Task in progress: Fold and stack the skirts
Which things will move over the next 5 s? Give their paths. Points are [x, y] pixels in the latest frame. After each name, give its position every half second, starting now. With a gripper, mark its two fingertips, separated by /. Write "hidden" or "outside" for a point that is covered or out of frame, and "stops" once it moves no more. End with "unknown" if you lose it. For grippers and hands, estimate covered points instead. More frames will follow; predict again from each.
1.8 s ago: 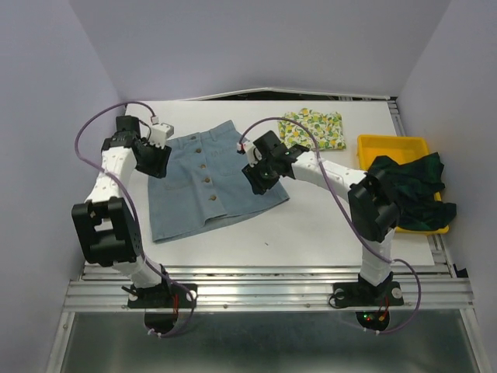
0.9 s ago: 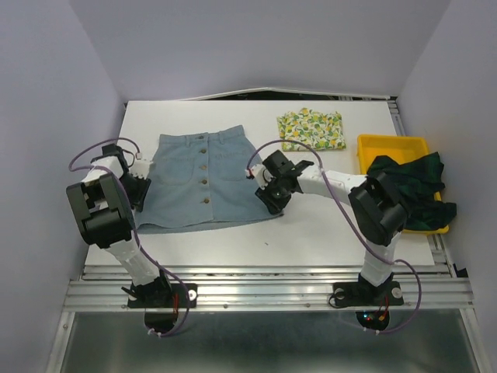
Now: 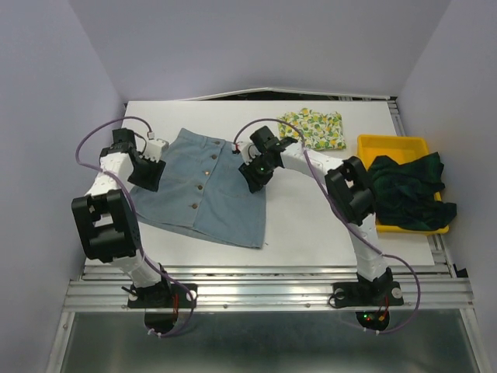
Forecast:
blue denim skirt: [208, 190] [210, 206] [214, 206] [211, 197] [209, 188] [207, 180] [207, 180] [207, 180] [209, 179] [209, 180] [209, 186]
robot's left gripper: [146, 185]/[157, 189] [167, 183]/[176, 187] [178, 151]/[187, 156] [183, 183]/[190, 186] [190, 149]/[199, 153] [139, 161]/[147, 170] [147, 232]/[149, 245] [149, 230]/[149, 233] [149, 230]/[149, 230] [147, 221]/[147, 221] [134, 214]/[134, 214]
robot's right gripper: [253, 191]/[257, 186] [252, 238]/[253, 233] [265, 210]/[269, 201] [286, 230]/[288, 212] [286, 225]/[285, 208] [263, 221]/[263, 204] [260, 230]/[258, 216] [262, 227]/[261, 210] [260, 229]/[259, 211] [258, 220]/[258, 220] [257, 224]/[257, 224]

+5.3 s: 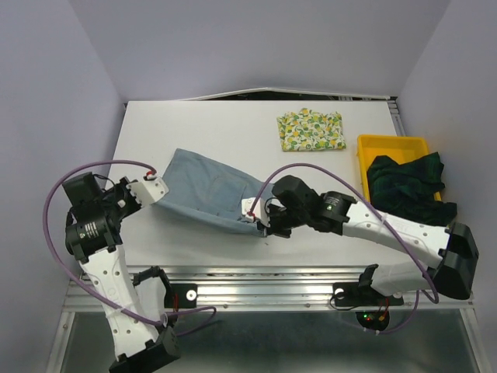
blue denim skirt: [211, 193] [203, 203] [205, 201] [207, 198] [208, 197] [208, 197] [208, 200] [202, 194] [203, 190] [204, 183] [206, 174]
robot's left gripper: [127, 191]/[127, 191] [141, 167]/[141, 167] [155, 162]/[155, 162] [160, 167]/[160, 167] [163, 166]/[168, 172] [148, 153]/[158, 163] [166, 199]/[172, 202] [181, 152]/[189, 157] [181, 131]/[188, 135] [188, 189]/[188, 189] [190, 153]/[195, 155]
robot's right gripper: [261, 233]/[261, 233] [268, 213]/[268, 213] [270, 206]/[270, 206] [271, 196]/[271, 196] [270, 195]/[270, 195] [272, 196]/[272, 196] [269, 212]/[269, 212] [238, 237]/[241, 233] [251, 210]/[255, 209] [242, 224]/[243, 224] [220, 237]/[224, 236]

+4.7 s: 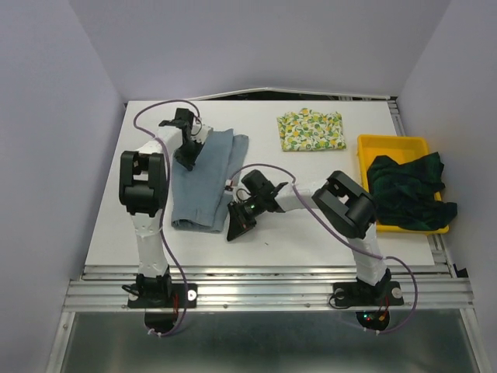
robot's left gripper: [191, 169]/[191, 169] [182, 153]/[192, 158] [204, 198]/[211, 203] [205, 200]/[211, 204] [207, 203]/[207, 203] [212, 202]/[212, 202] [211, 208]/[211, 208] stops
robot's right gripper: [229, 239]/[230, 238] [233, 217]/[238, 218] [219, 208]/[223, 211] [216, 206]/[217, 207] [216, 207]/[216, 207] [214, 207]/[214, 207] [221, 206]/[222, 206] [247, 144]/[253, 146] [241, 141]/[250, 143] [248, 137]/[250, 138] [244, 132]/[248, 133]

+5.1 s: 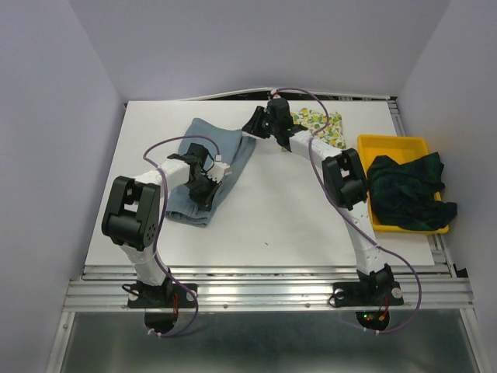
robot's left gripper: [210, 210]/[210, 210] [210, 210]/[210, 210] [210, 210]/[210, 210] [210, 210]/[210, 210] [210, 210]/[210, 210] [210, 210]/[210, 210] [210, 210]/[210, 210] [210, 210]/[210, 210] [205, 213]/[205, 213] [202, 217]/[202, 217] [204, 192]/[214, 204]
robot's right gripper: [242, 129]/[246, 131] [239, 138]/[244, 140] [236, 135]/[239, 136] [236, 135]/[236, 135] [244, 125]/[244, 125] [260, 144]/[260, 144] [258, 142]/[258, 142] [264, 157]/[264, 157] [263, 153]/[263, 153] [261, 150]/[261, 150] [252, 140]/[265, 141]

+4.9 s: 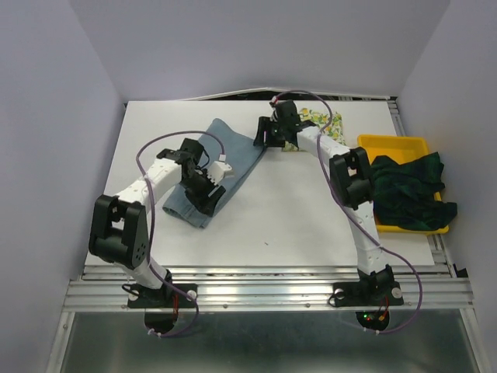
blue denim skirt: [215, 172] [215, 173] [215, 174] [215, 176] [215, 176] [211, 173] [220, 168] [223, 166] [223, 166] [225, 164] [222, 170]
robot's left gripper: [204, 204]/[213, 215] [185, 194]/[185, 194] [191, 208]/[191, 208] [199, 169]/[216, 185] [199, 130]/[204, 131] [202, 136]/[204, 135] [161, 131]/[168, 132] [203, 183]/[207, 202] [211, 203]/[214, 223] [215, 203]/[216, 207] [216, 206]/[216, 210]
robot's right gripper: [254, 144]/[266, 145] [228, 159]/[237, 157] [223, 174]/[230, 167] [230, 167]/[238, 160] [220, 168]/[227, 166] [226, 176]/[232, 172] [236, 167]/[242, 161] [235, 178]/[240, 176] [231, 192]/[236, 190] [233, 193]/[237, 190] [226, 166]/[232, 161]

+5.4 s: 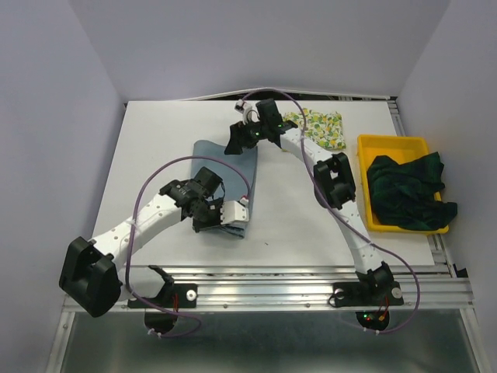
blue denim skirt: [224, 186] [224, 194] [220, 202] [216, 206] [215, 202] [215, 199] [215, 199] [210, 198] [207, 198] [206, 196] [207, 194]
robot's left gripper: [212, 224]/[212, 228] [216, 218]/[216, 223] [212, 199]/[212, 202] [213, 182]/[213, 185] [213, 173]/[215, 180] [192, 146]/[200, 158] [186, 190]/[194, 197] [183, 193]/[183, 193] [170, 188]/[179, 191] [200, 175]/[205, 183] [210, 163]/[215, 167]
robot's right gripper: [224, 152]/[235, 145] [227, 166]/[229, 163] [224, 185]/[225, 183] [222, 192]/[223, 191] [225, 184]/[229, 177] [248, 157]/[256, 149] [215, 178]/[218, 169] [222, 181]/[227, 171] [221, 178]/[232, 163] [234, 168]/[252, 160] [261, 159]/[278, 160]

